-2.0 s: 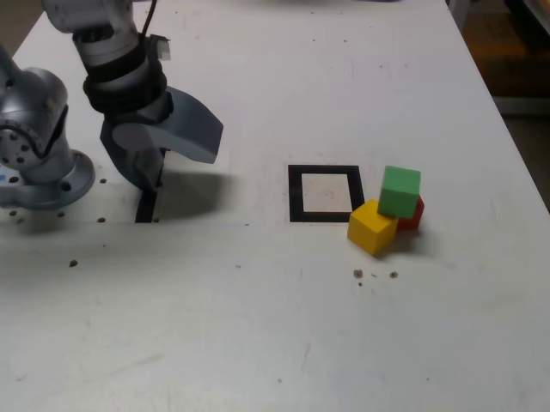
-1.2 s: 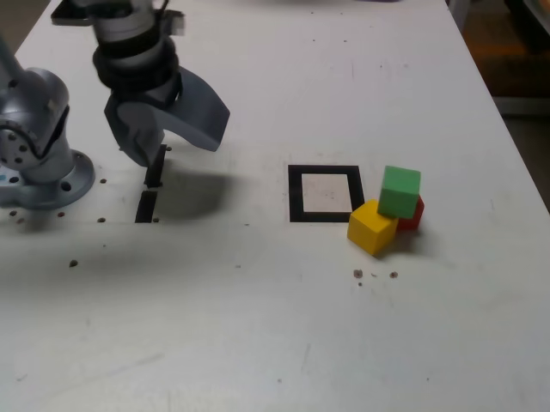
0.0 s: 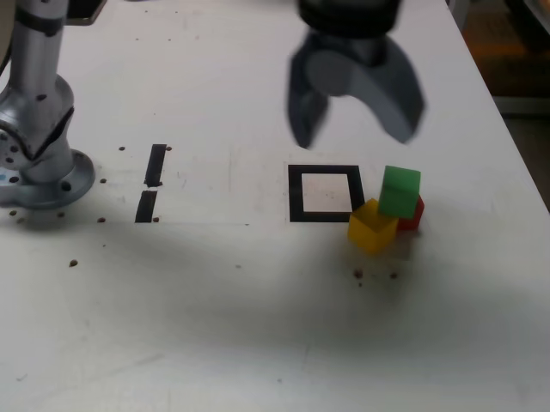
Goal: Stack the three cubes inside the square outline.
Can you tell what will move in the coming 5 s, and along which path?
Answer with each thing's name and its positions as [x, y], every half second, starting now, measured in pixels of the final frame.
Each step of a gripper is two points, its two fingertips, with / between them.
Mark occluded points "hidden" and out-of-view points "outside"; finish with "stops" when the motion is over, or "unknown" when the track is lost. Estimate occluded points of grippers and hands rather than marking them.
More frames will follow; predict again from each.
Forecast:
green cube: [400, 191] [400, 191] [400, 191] [400, 191] [356, 149] [301, 95] [240, 90] [239, 114] [234, 127] stops
gripper: [394, 165]/[308, 135] [491, 179]/[394, 156] [462, 208]/[374, 181] [438, 221]/[369, 198] [383, 208]/[378, 207] [317, 118]/[315, 118] [231, 107]/[226, 106] [246, 134]/[220, 128] [275, 157]/[213, 139] [294, 111]/[219, 100] [362, 119]/[281, 106]

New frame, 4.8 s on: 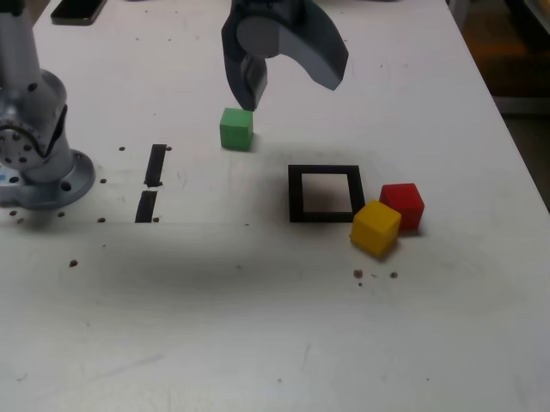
red cube: [401, 207] [401, 207] [401, 207] [401, 207] [401, 207] [401, 207] [401, 207] [401, 207] [378, 184] [339, 145] [327, 152]
yellow cube: [376, 228] [376, 228] [376, 228] [381, 233] [387, 238] [392, 242] [394, 243] stops
gripper: [339, 111]/[259, 100] [393, 140]/[314, 125] [433, 183]/[353, 165] [428, 202]/[353, 183] [442, 220]/[364, 200] [449, 253]/[369, 231] [436, 229]/[357, 210] [432, 221]/[362, 205] [380, 200]/[374, 199] [338, 145]/[333, 144] [319, 158]/[312, 157]

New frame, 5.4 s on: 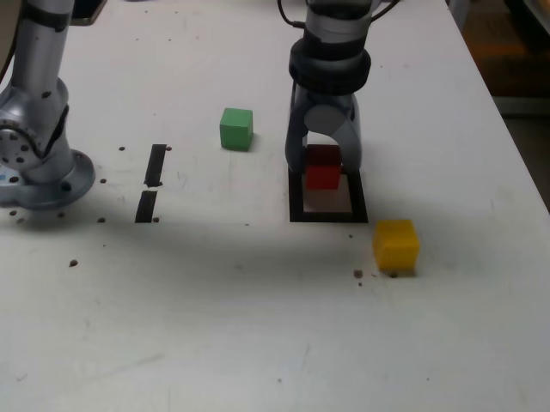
red cube: [323, 167] [315, 177] [321, 184] stops
yellow cube: [396, 245] [396, 245] [396, 245] [396, 245] [396, 245] [396, 245] [396, 245] [394, 244] [382, 224] [358, 180] [322, 146]
gripper: [321, 166]/[311, 164] [341, 181]/[301, 175] [354, 192]/[294, 181] [345, 137]/[269, 126] [393, 152]/[301, 141] [421, 237]/[332, 217] [433, 270]/[351, 249] [423, 272]/[353, 253] [370, 252]/[369, 252] [338, 180]/[338, 180] [284, 134]/[284, 134]

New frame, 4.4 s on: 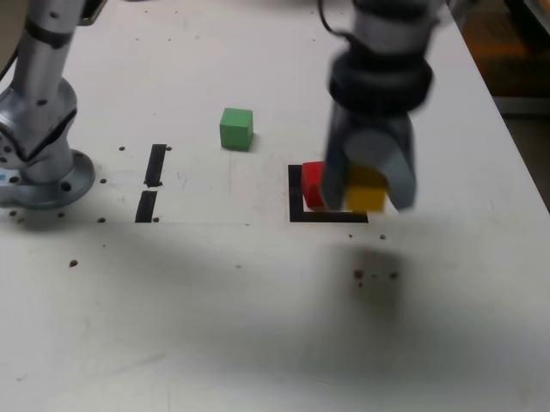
green cube: [236, 130] [236, 130] [236, 130] [236, 130] [236, 130] [236, 130] [236, 130] [236, 130] [236, 130] [237, 122] [238, 101]
yellow cube: [365, 186] [329, 153] [311, 140] [319, 153] [319, 157] [319, 160] stops
gripper: [352, 202]/[352, 202] [285, 132]/[285, 132] [302, 157]/[302, 157] [309, 167]/[304, 166] [346, 182]/[293, 173] [369, 181]/[296, 170] [324, 97]/[243, 89] [271, 111]/[199, 89] [272, 136]/[207, 115] [268, 150]/[216, 131] [233, 134]/[233, 134]

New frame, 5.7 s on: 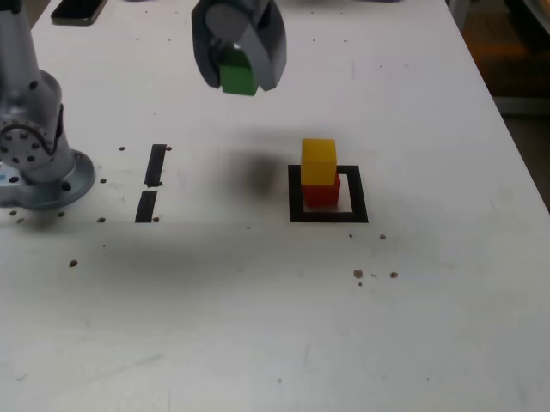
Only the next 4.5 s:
green cube: [239, 73] [267, 89] [295, 104] [308, 118] [310, 131] [312, 139] stops
gripper: [228, 81]/[228, 81] [269, 88]/[269, 88] [283, 117]/[283, 117] [304, 131]/[304, 131] [330, 148]/[302, 145] [369, 159]/[298, 150] [352, 116]/[268, 109] [223, 121]/[143, 104] [241, 171]/[166, 157] [243, 187]/[171, 174]

